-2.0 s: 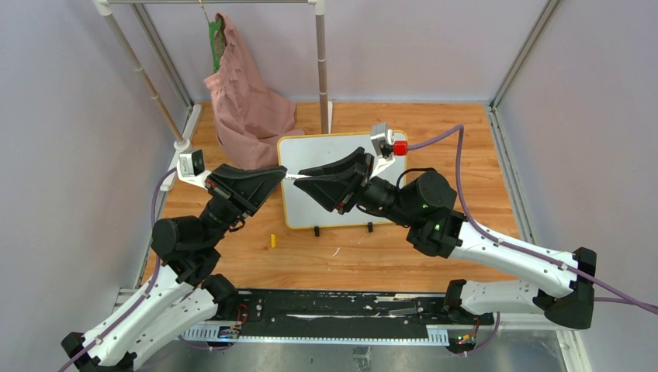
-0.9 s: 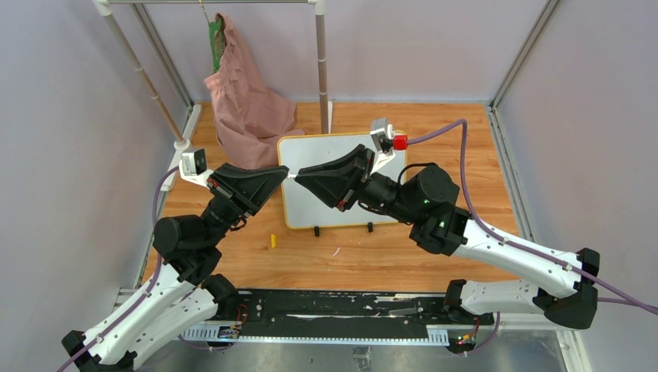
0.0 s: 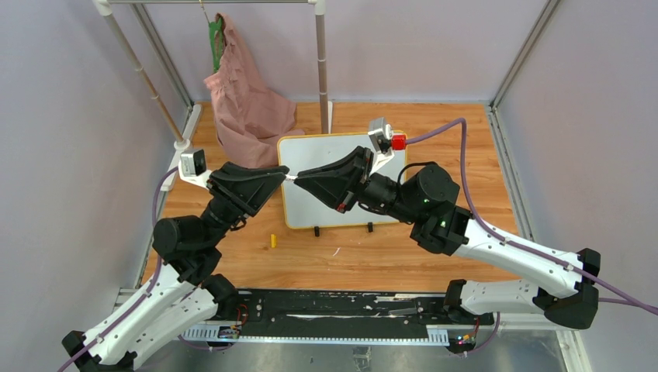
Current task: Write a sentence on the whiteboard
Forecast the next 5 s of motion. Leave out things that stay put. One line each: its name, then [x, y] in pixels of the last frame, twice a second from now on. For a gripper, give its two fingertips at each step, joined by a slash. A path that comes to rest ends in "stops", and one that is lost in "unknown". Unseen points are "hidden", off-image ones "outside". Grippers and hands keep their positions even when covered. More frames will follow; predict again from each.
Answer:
white marker pen: [303, 179] [326, 182] [348, 186] [362, 191] [358, 193] [355, 196] [344, 193] [323, 185] [311, 179] [313, 174] [314, 172]
robot's left gripper: [288, 166]/[284, 171] [253, 174]/[270, 185] [251, 184]/[282, 189] [258, 187]/[285, 187] [269, 188]/[291, 185] [276, 180]/[295, 178] [278, 180]/[293, 176] [278, 186]/[291, 182] stops
robot's right gripper: [296, 177]/[297, 174] [355, 179]/[357, 177] [367, 187]/[369, 185] [360, 188]/[362, 186] [349, 194]/[351, 192] [353, 194]/[356, 192] [344, 190]/[346, 188] [320, 180]/[322, 179] [307, 173]/[310, 171] [309, 171]/[311, 169] [313, 169]/[315, 167]

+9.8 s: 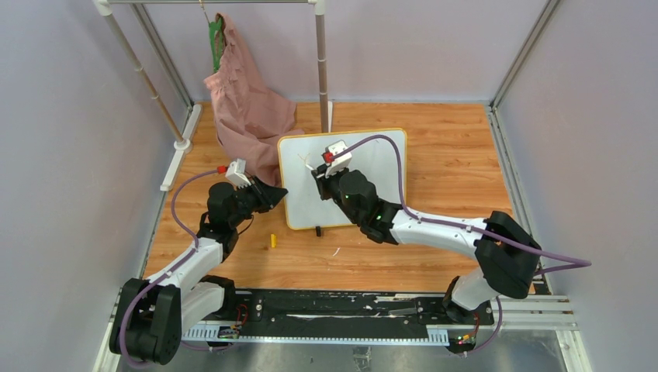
white marker pen: [317, 174] [323, 171] [326, 170] [325, 174] [324, 177] [326, 177] [329, 173] [326, 170] [325, 173] [327, 173] [332, 170]
robot's right gripper: [314, 170]/[317, 169] [317, 175]/[320, 174] [326, 166]/[328, 165] [322, 171]/[324, 170] [321, 173]/[323, 172] [325, 173]/[327, 172] [326, 169]/[329, 168] [322, 166]/[325, 165] [321, 169]/[323, 168] [325, 173]/[328, 172] [332, 165]/[335, 164]

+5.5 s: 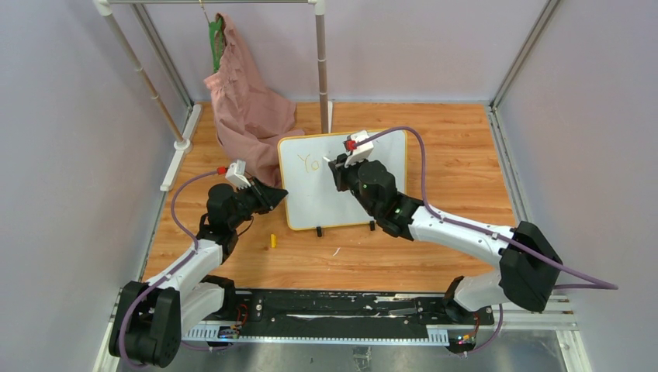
white marker pen: [334, 166] [334, 169] [340, 177] [345, 173] [344, 166] [344, 161] [354, 162] [365, 166] [366, 165] [364, 165] [361, 167]
robot's right gripper: [331, 161]/[334, 160] [332, 164]/[335, 163] [338, 172]/[341, 172] [344, 169]/[346, 168] [342, 161]/[345, 160] [342, 156]/[344, 156] [355, 157]/[357, 157] [365, 163]/[368, 162] [364, 159]/[366, 159] [362, 156]/[365, 155] [356, 157]/[358, 157]

